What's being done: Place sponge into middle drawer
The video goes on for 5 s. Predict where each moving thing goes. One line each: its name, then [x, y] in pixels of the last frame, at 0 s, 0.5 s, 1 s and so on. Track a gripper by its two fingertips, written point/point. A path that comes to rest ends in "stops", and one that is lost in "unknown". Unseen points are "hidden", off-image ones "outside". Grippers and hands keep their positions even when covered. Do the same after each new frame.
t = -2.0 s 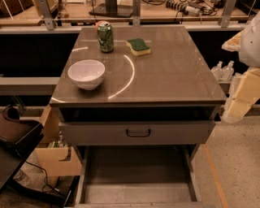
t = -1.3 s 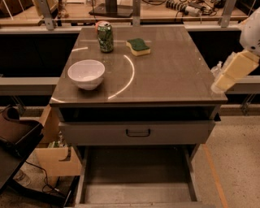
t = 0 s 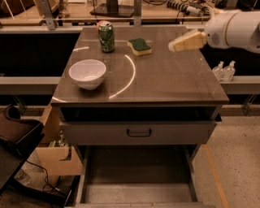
robot gripper: [170, 47]/[211, 9] [167, 41]/[209, 5] [163, 35]/[207, 0] [144, 28]/[188, 0] [133, 25]/[173, 1] [127, 31]/[165, 9] [117, 37]/[153, 19] [113, 46]/[147, 29] [115, 48]/[148, 31] [121, 53]/[151, 37] [127, 54]/[152, 40]

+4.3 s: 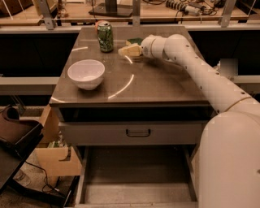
robot gripper: [119, 52]/[151, 36] [125, 54]/[151, 39] [128, 54]/[149, 41] [129, 52]/[146, 41] [130, 51]/[143, 42] stops

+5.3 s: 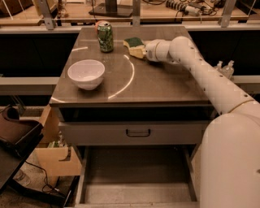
green and yellow sponge: [135, 45] [135, 45] [135, 45] [135, 43] [137, 36] [148, 32] [165, 28] [182, 29] [201, 32] [216, 52] [229, 71]
robot gripper: [130, 51]/[143, 42] [130, 51]/[143, 42] [130, 51]/[143, 42] [131, 49]/[143, 40] [133, 42]/[145, 32] [144, 38]/[155, 29] [161, 33]/[171, 24] [178, 35]/[189, 25] [194, 38]/[208, 28] [211, 59]/[226, 49] [225, 80]/[240, 69]

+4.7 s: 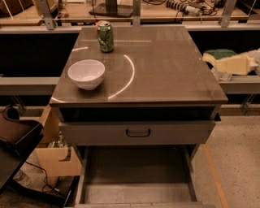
green and yellow sponge: [221, 58] [233, 78] [244, 97] [245, 102] [243, 117] [244, 146] [245, 176] [239, 174] [221, 169] [181, 165] [160, 165]
robot gripper: [217, 66]/[232, 56] [229, 87]/[245, 76] [241, 107]/[257, 96] [242, 112]/[258, 101] [242, 127]/[257, 115] [247, 159]/[258, 144] [252, 191]/[258, 173] [244, 189]/[253, 170] [223, 183]/[231, 162] [181, 180]/[189, 157] [160, 179]/[167, 157]

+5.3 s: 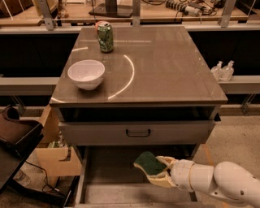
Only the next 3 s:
green and yellow sponge: [150, 165] [146, 168] [132, 174] [117, 178] [112, 180] [111, 180] [110, 180]
robot gripper: [150, 180]/[157, 158] [132, 187]/[137, 166] [132, 187]/[137, 166] [118, 189]/[123, 170] [113, 190]/[117, 171] [112, 190]/[116, 171] [111, 190]/[115, 171]

